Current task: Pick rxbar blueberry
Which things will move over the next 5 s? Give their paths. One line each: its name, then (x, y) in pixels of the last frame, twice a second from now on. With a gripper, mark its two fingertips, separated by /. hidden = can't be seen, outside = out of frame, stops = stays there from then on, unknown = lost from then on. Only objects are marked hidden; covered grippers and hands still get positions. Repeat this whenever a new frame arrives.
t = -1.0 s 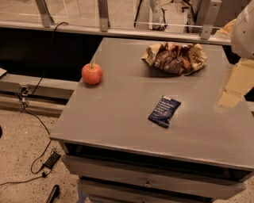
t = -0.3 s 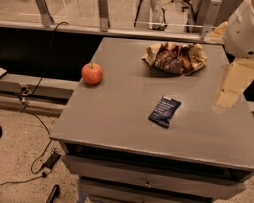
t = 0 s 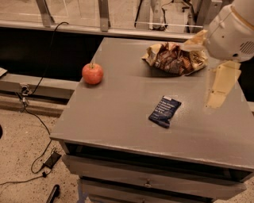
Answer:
robot gripper: (180, 48)/(209, 111) (167, 52)/(204, 116) (161, 59)/(201, 120) (160, 65)/(200, 123) (160, 68)/(199, 124) (160, 71)/(198, 125) (157, 75)/(197, 125) (152, 80)/(196, 125) (144, 85)/(194, 124) (139, 91)/(192, 122) (138, 100)/(191, 122)

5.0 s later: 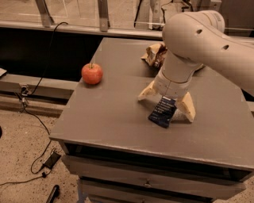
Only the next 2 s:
dark blue RXBAR snack bar: (165, 112) (165, 112) (167, 111) (169, 110) (172, 109)
robot gripper: (138, 100)/(191, 122) (143, 102)/(187, 120) (149, 104)/(185, 119) (155, 104)/(183, 118) (161, 105)/(182, 117)

